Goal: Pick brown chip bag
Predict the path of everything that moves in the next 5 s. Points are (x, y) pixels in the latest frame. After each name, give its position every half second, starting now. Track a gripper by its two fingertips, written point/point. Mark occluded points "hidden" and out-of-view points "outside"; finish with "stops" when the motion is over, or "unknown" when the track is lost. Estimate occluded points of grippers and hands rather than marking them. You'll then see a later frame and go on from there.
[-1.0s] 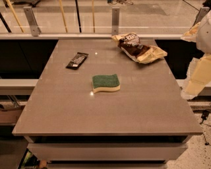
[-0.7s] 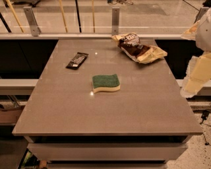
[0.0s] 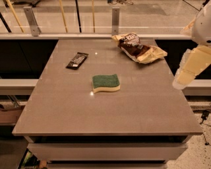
robot gripper: (177, 86)/(181, 32) (170, 79)/(178, 32) (167, 71)/(178, 28) (168, 62)/(181, 23) (164, 54)/(181, 18) (157, 50)/(177, 17) (149, 48)/(170, 17) (143, 49)/(163, 22) (138, 50)/(157, 27) (133, 53)/(151, 30) (128, 55)/(144, 34)

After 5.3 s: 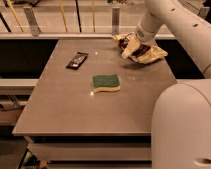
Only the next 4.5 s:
brown chip bag: (139, 49) (139, 49) (139, 49) (139, 48) (139, 48) (139, 47) (138, 46) (136, 44) (134, 37) (133, 29)
robot gripper: (124, 56)/(140, 36) (126, 57)/(140, 38) (127, 58)/(139, 39) (131, 55)/(138, 43) (134, 53)/(137, 46) (135, 52)/(137, 47) (136, 51)/(137, 47) (135, 47)/(136, 43) (135, 40)/(136, 36) (136, 33)/(137, 30)

